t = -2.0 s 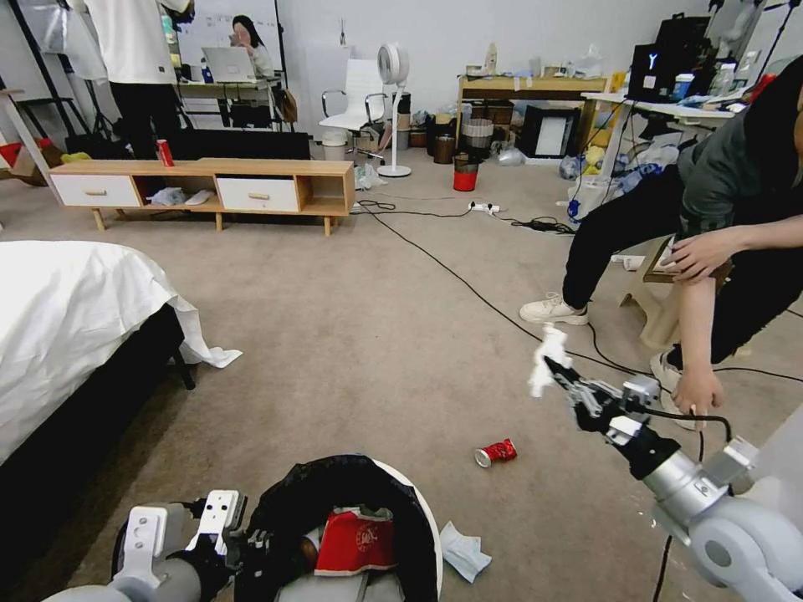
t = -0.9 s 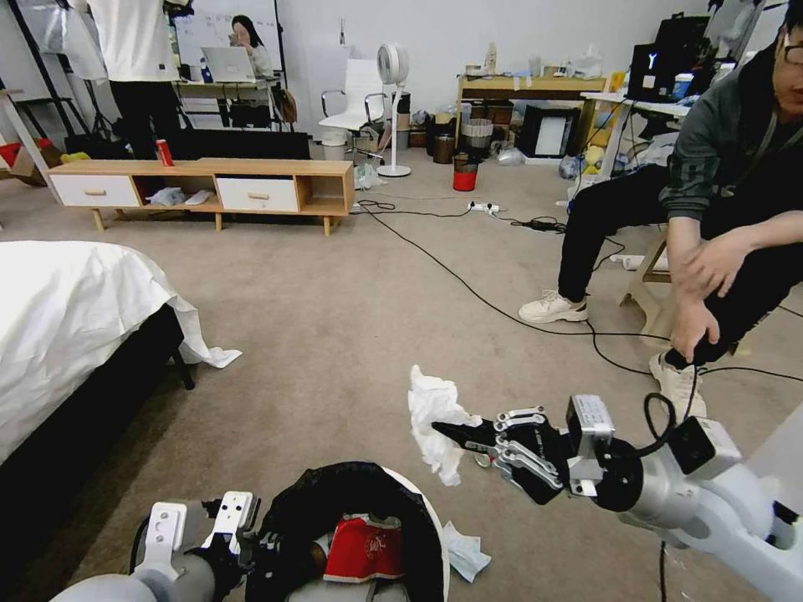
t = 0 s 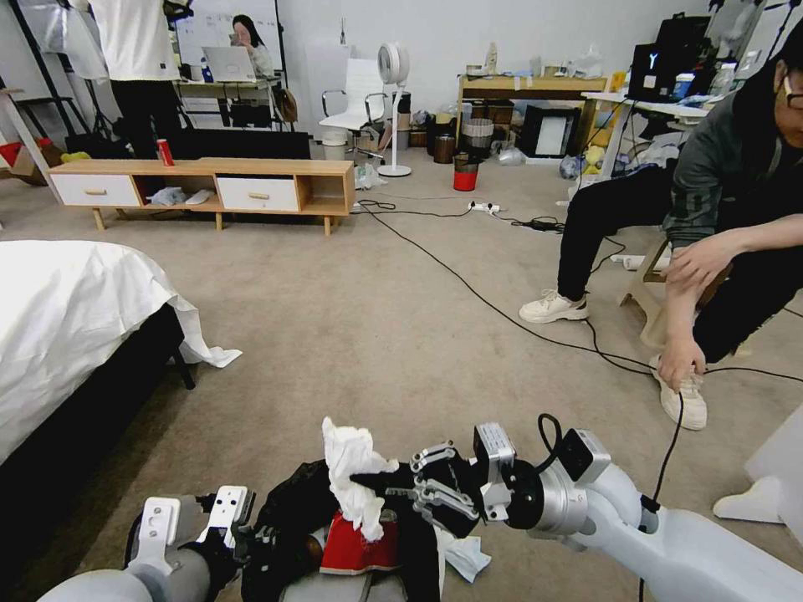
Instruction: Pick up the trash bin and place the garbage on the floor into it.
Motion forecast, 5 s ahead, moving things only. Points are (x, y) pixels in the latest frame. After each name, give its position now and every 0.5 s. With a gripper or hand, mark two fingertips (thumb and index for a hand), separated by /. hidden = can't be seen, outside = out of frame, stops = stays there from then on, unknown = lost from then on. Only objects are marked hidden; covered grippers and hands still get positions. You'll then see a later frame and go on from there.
crumpled white tissue: (354, 478) (366, 551) (376, 584) (378, 590) (373, 590) (368, 585) (369, 585) stops
hand on the left: (701, 371)/(676, 391) (691, 381)/(666, 402) (691, 383)/(669, 406) (693, 374)/(673, 396) (695, 367)/(676, 389) (704, 373)/(690, 397) (713, 381)/(699, 408) (708, 396)/(693, 422) (702, 405)/(687, 429) stops
hand on the right: (673, 252)/(664, 275) (670, 250)/(658, 270) (667, 249)/(654, 268) (665, 248)/(652, 267) stops
robot's right gripper: (361, 479)/(361, 479) (357, 507)/(358, 523) (356, 486)/(362, 551) (357, 458)/(364, 550) (484, 344)/(448, 364) (527, 424)/(480, 431) (521, 480)/(477, 486) (519, 519)/(478, 529) (503, 523)/(464, 536) (479, 523)/(442, 540) (469, 540)/(433, 558)

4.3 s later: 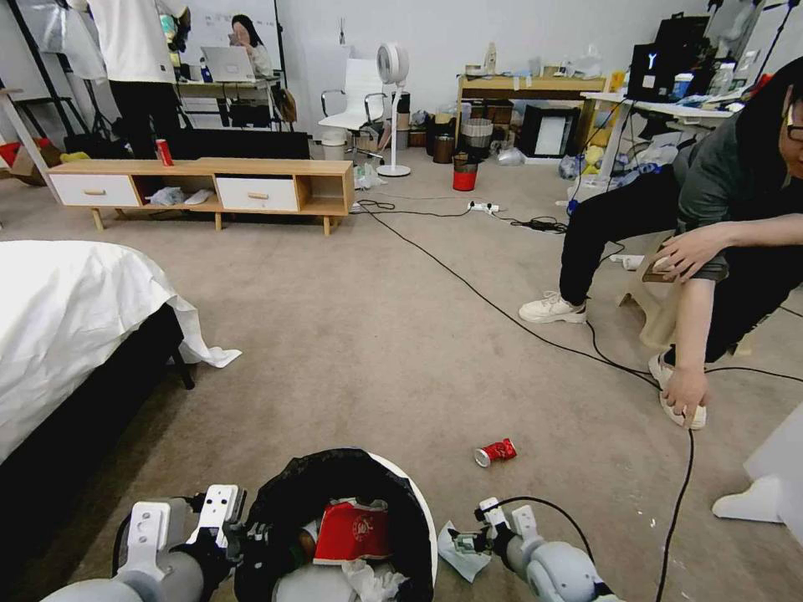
light blue face mask: (463, 552) (467, 553) (471, 555) (476, 557) (489, 533) (490, 434) (429, 390) (358, 388) (327, 436) (348, 503) (355, 523)
hand on the left: (704, 403)/(689, 428) (703, 402)/(688, 427) (703, 401)/(688, 426) (703, 400)/(688, 425) (704, 399)/(689, 424) (707, 388)/(691, 414) stops
robot's left gripper: (272, 521)/(273, 521) (273, 518)/(274, 518) (272, 518)/(273, 518) (273, 519)/(274, 519) (275, 519)/(276, 519) (274, 528)/(275, 528) (281, 540)/(282, 540) (282, 539)/(283, 539) (280, 524)/(281, 525) (276, 514)/(276, 514) (277, 514)/(278, 514)
robot's right gripper: (486, 518)/(449, 534) (470, 536)/(433, 555) (472, 547)/(449, 558) (469, 554)/(465, 555) (478, 528)/(478, 528) (489, 418)/(489, 418) (431, 362)/(431, 362) (336, 391)/(336, 391) (303, 435)/(303, 435) (339, 524)/(340, 525) (347, 525)/(355, 552)

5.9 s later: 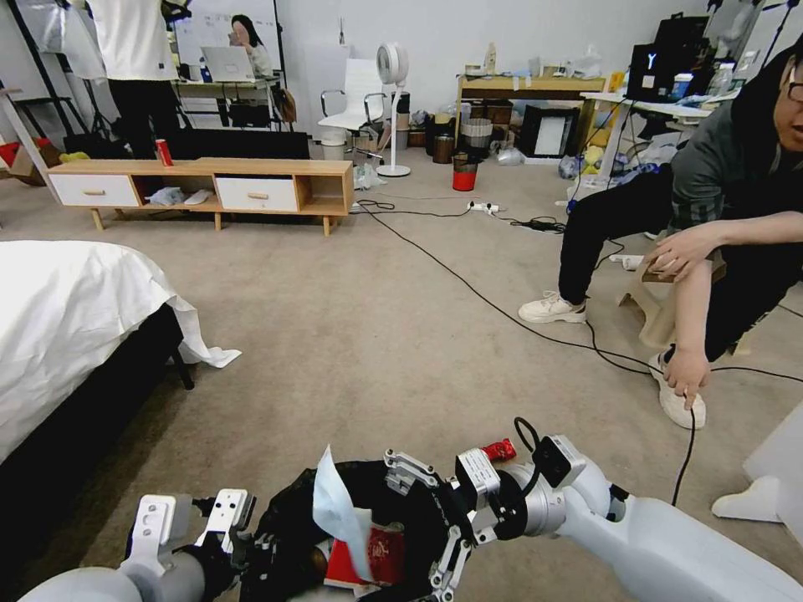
white trash bin with black liner: (344, 539) (344, 539) (344, 537) (344, 536) (342, 534) (339, 535) (332, 535) (322, 528) (327, 536) (331, 536) (334, 536)
crumpled white tissue: (374, 596) (378, 594) (378, 592) (380, 589) (379, 588) (376, 589) (368, 587) (358, 576) (365, 587) stops
light blue face mask: (340, 512) (350, 527) (341, 475) (345, 515) (352, 545) (354, 547) (345, 546) (334, 530) (345, 549) (346, 545) (346, 540)
robot's left gripper: (283, 536)/(284, 536) (281, 532)/(282, 532) (280, 529)/(281, 529) (280, 526)/(281, 526) (278, 521)/(279, 521) (276, 524)/(277, 524) (270, 528)/(271, 528) (260, 512)/(261, 512) (261, 530)/(262, 530) (266, 533)/(267, 532) (268, 531)/(269, 531)
robot's right gripper: (339, 483)/(371, 599) (353, 497)/outside (349, 458)/(345, 538) (352, 469)/(343, 543) (369, 489)/(357, 556) (402, 443)/(390, 505) (424, 361)/(399, 406) (549, 388)/(504, 401) (628, 449)/(573, 459) (652, 508)/(589, 515) (632, 529)/(571, 540)

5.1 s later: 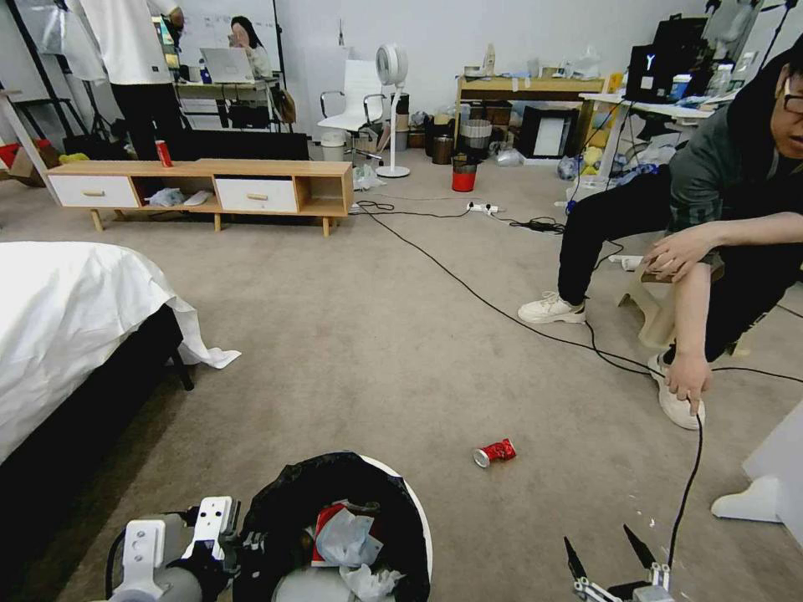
white trash bin with black liner: (335, 536) (336, 540) (337, 544) (334, 541) (300, 528) (263, 519) (228, 517) (192, 521) (187, 522) (187, 519) (185, 514)
crumpled white tissue: (369, 583) (370, 589) (371, 596) (367, 592) (335, 562) (301, 542) (269, 537) (236, 541) (232, 543) (233, 540) (232, 532)
light blue face mask: (346, 539) (347, 548) (347, 556) (344, 552) (312, 524) (278, 506) (244, 504) (209, 512) (206, 514) (207, 510) (205, 503)
robot's left gripper: (267, 529)/(268, 529) (269, 526)/(270, 526) (269, 535)/(270, 535) (266, 528)/(267, 528) (253, 522)/(254, 522) (194, 503)/(195, 503) (162, 511)/(163, 511) (121, 530)/(122, 529) (111, 532)/(112, 532) (108, 522)/(109, 521) (109, 516)/(110, 515)
robot's right gripper: (628, 533)/(568, 544) (612, 542)/(555, 554) (600, 533)/(544, 546) (607, 519)/(551, 532) (596, 505)/(539, 523) (584, 476)/(535, 502) (566, 490)/(520, 519) (506, 506)/(470, 547) (442, 512)/(419, 564) (427, 522)/(405, 575) (421, 534)/(400, 586)

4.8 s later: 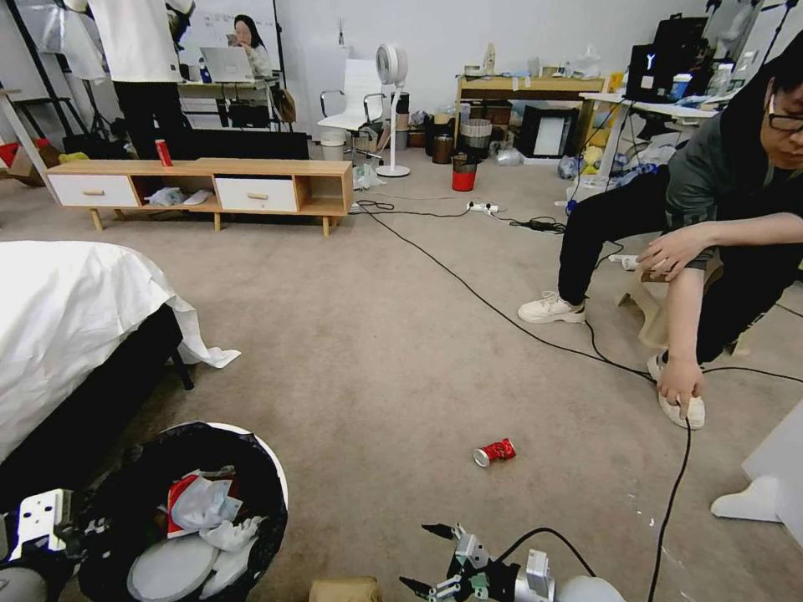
white trash bin with black liner: (184, 515) (186, 513) (188, 512) (191, 511) (192, 509) (193, 508) (194, 507) (198, 506) stops
crumpled white tissue: (231, 534) (233, 529) (235, 528) (237, 527) (239, 525) (241, 522) (243, 520) (247, 518) stops
light blue face mask: (205, 504) (206, 500) (208, 499) (211, 498) (212, 496) (213, 493) (215, 492) (219, 489) stops
robot's left gripper: (109, 517)/(110, 516) (110, 514)/(111, 514) (116, 513)/(117, 512) (116, 511)/(117, 511) (117, 508)/(118, 508) (118, 506)/(119, 505) (120, 504)/(121, 503) (124, 502)/(125, 501) (126, 500)/(127, 500) stops
robot's right gripper: (426, 531)/(404, 582) (407, 539)/(388, 591) (394, 536)/(376, 587) (368, 534)/(351, 587) (341, 548)/outside (341, 568)/outside (355, 584)/outside (377, 584)/outside (377, 578)/outside (376, 579)/outside (377, 591)/outside

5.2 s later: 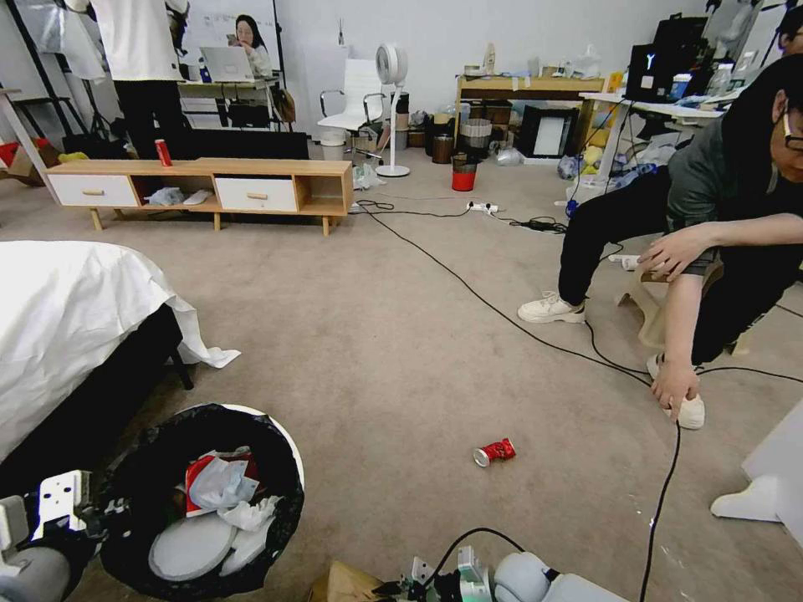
white trash bin with black liner: (202, 502) (203, 502) (225, 505) (256, 513) (277, 515) (289, 515) (291, 512) (294, 508) (302, 510) (307, 515) (309, 519)
crumpled white tissue: (248, 513) (250, 513) (269, 519) (296, 534) (315, 542) (326, 544) (330, 539) (334, 533) (344, 544) (349, 563) (351, 576)
light blue face mask: (222, 484) (223, 484) (243, 489) (274, 499) (294, 503) (306, 505) (311, 503) (316, 500) (324, 501) hidden hidden
brown paper bag: (349, 586) (351, 584) (388, 494) (464, 444) (458, 383) (403, 389) (335, 420) (267, 450) (267, 517) (309, 520) (340, 513)
hand on the left: (694, 396)/(674, 420) (683, 408)/(664, 431) (669, 409)/(644, 431) (637, 389)/(617, 410) (636, 389)/(611, 406) (631, 385)/(609, 398) (630, 383)/(609, 399) (629, 381)/(610, 400) (625, 380)/(605, 398) (636, 355)/(619, 369) (645, 336)/(631, 347)
hand on the right: (652, 242)/(637, 261) (657, 251)/(644, 276) (660, 252)/(647, 275) (655, 248)/(641, 268) (654, 248)/(640, 268) (652, 248)/(640, 267) (651, 249)/(638, 268) (650, 250)/(636, 268) (651, 250)/(637, 268) (654, 250)/(640, 271) (656, 251)/(642, 272)
robot's left gripper: (128, 496)/(129, 496) (129, 496)/(130, 496) (154, 496)/(155, 496) (190, 498)/(191, 498) (214, 494)/(215, 494) (226, 492)/(227, 492) (227, 486)/(228, 486) (236, 481)/(237, 481) (241, 486)/(242, 486) (246, 496)/(247, 496) (246, 504)/(247, 504)
robot's right gripper: (378, 597)/outside outside (412, 505)/(412, 505) (493, 464)/(493, 464) (482, 410)/(482, 410) (434, 418)/(434, 419) (350, 444)/(350, 445) (317, 476)/(317, 476) (314, 481)/(315, 499) (324, 454)/(327, 515) (346, 418)/(349, 495)

